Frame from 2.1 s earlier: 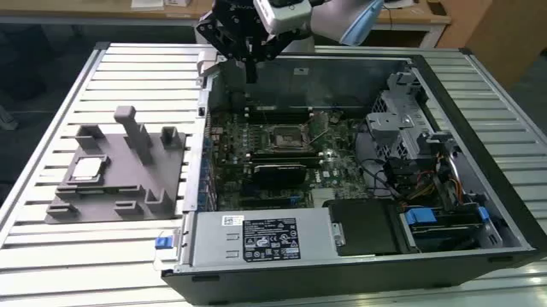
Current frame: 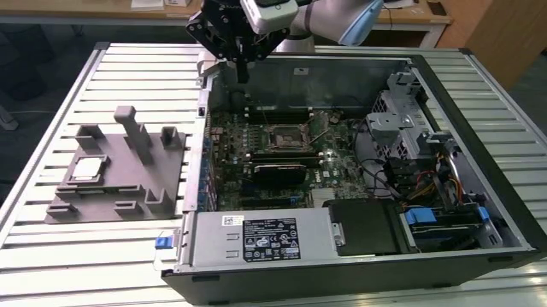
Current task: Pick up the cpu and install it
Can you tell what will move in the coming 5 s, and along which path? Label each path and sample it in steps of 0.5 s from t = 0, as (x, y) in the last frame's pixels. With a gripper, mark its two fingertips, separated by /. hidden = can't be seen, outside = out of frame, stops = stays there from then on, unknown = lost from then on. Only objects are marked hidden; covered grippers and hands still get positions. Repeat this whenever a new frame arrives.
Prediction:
gripper: (243, 80)/(243, 80) (239, 80)/(238, 80) (234, 80)/(233, 80) (227, 80)/(227, 80) (221, 80)/(221, 80) (215, 80)/(214, 80) (208, 80)/(207, 80) (202, 81)/(201, 81) (194, 81)/(194, 81) (185, 82)/(185, 81) (176, 82)/(175, 82)

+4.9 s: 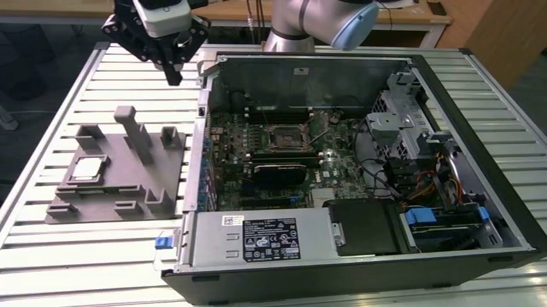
gripper: (178, 82)/(177, 82) (168, 83)/(167, 83) (158, 84)/(157, 84) (147, 84)/(147, 84) (137, 85)/(137, 85) (127, 86)/(127, 86) (120, 88)/(119, 88) (113, 90)/(112, 90) (107, 93)/(107, 93) (102, 96)/(101, 96) (96, 99)/(96, 99)

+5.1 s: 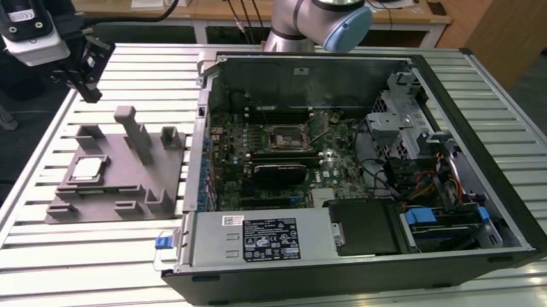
gripper: (95, 99)/(95, 99) (89, 102)/(89, 102) (83, 105)/(83, 105) (78, 109)/(78, 109) (76, 112)/(75, 112) (75, 115)/(75, 115) (75, 119)/(75, 119) stops

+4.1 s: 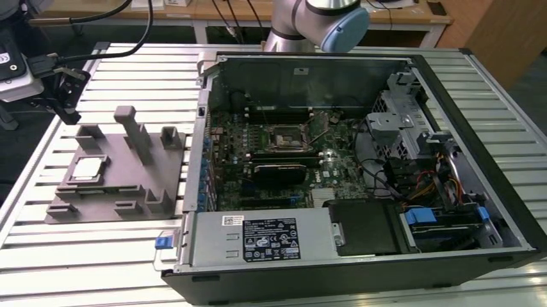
gripper: (75, 121)/(75, 121) (75, 121)/(75, 121) (75, 123)/(74, 123) (74, 125)/(74, 125) (74, 128)/(74, 128) (76, 132)/(75, 132) (78, 135)/(78, 135) (80, 138)/(80, 138) (82, 142)/(82, 142) (83, 145)/(83, 145) (83, 147)/(83, 147)

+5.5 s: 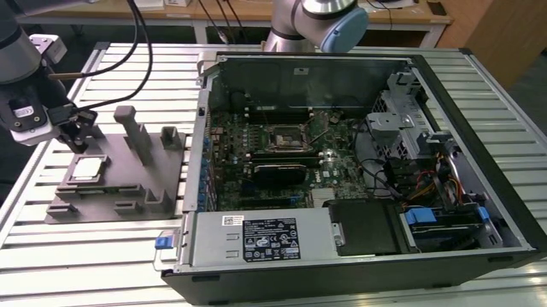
gripper: (83, 149)/(83, 149) (83, 152)/(83, 152) (83, 154)/(83, 154) (84, 156)/(84, 156) (85, 158)/(84, 158) (85, 160)/(84, 160) (85, 161)/(85, 161) (85, 163)/(85, 163) stops

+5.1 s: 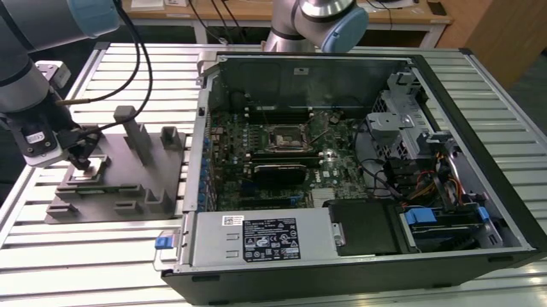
gripper: (86, 166)/(86, 166) (86, 166)/(86, 166) (89, 166)/(83, 166) (95, 166)/(77, 166) (97, 166)/(74, 165) (100, 166)/(77, 166) stops

